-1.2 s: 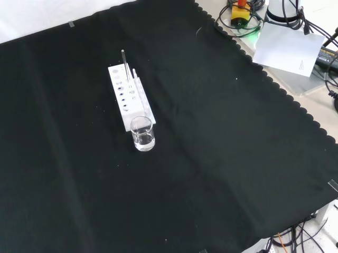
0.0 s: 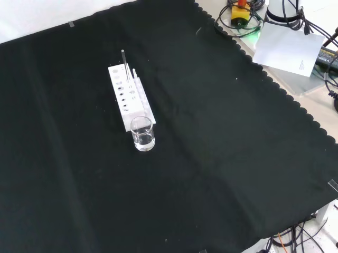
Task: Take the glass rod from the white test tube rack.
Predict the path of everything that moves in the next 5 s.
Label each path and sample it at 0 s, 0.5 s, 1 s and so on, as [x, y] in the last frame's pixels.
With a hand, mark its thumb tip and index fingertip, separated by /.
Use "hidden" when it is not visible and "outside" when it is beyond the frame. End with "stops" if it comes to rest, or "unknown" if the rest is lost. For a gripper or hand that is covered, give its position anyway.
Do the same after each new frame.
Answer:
white five-fingered robot hand: outside outside [157, 8]/[105, 0] [148, 19]/[99, 5] [140, 33]/[94, 18] [137, 45]/[93, 32] [135, 53]/[94, 43] [134, 57]/[96, 51] [132, 56]/[107, 55] [131, 58]/[120, 58] [131, 59]/[118, 60]

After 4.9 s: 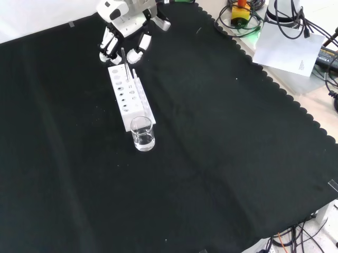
clear glass rod: [127, 73] [125, 71] [124, 69] [124, 69] [124, 69] [124, 69] [124, 69] [125, 68] [125, 67] [124, 56] [125, 45]
white five-fingered robot hand: [131, 59]/[118, 61] [133, 60]/[117, 57] [131, 56]/[116, 53] [129, 53]/[116, 50] [129, 53]/[114, 52] [129, 53]/[112, 55] [128, 52]/[114, 54] [128, 50]/[116, 52] [128, 48]/[119, 50] [128, 34]/[120, 36] [132, 19]/[124, 20]

